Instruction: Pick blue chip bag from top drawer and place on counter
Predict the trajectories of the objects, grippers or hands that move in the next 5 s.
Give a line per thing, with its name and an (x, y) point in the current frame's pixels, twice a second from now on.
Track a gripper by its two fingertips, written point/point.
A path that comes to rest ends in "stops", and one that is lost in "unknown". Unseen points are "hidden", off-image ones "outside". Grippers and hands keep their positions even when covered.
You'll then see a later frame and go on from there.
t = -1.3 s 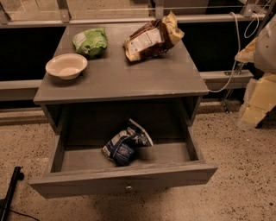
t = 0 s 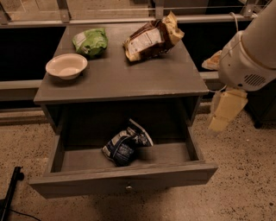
blue chip bag: (126, 143) (126, 143) (126, 143) (126, 143) (126, 143) (126, 143) (126, 143) (124, 144) (118, 146) (111, 144) (110, 136)
robot gripper: (211, 133)/(202, 66) (189, 144)/(192, 86) (171, 152)/(180, 97) (156, 159)/(167, 104) (141, 166)/(155, 111) (140, 163)/(152, 110) (139, 161)/(150, 113) (135, 153)/(144, 124) (131, 146)/(135, 132) (127, 136)/(127, 132) (125, 123)/(124, 117)

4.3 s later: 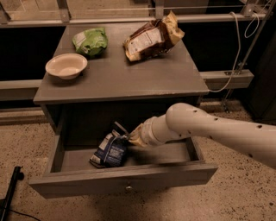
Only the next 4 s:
blue chip bag: (112, 147) (110, 138) (120, 127) (135, 106) (148, 74) (138, 72) (131, 71) (127, 71) (125, 75)
robot gripper: (128, 141)/(128, 136) (126, 127)/(125, 122) (134, 111)/(133, 105) (149, 87)/(147, 82) (161, 58)/(160, 53) (148, 55)/(148, 51) (142, 54)/(143, 50) (140, 57)/(145, 46) (139, 68)/(154, 36)

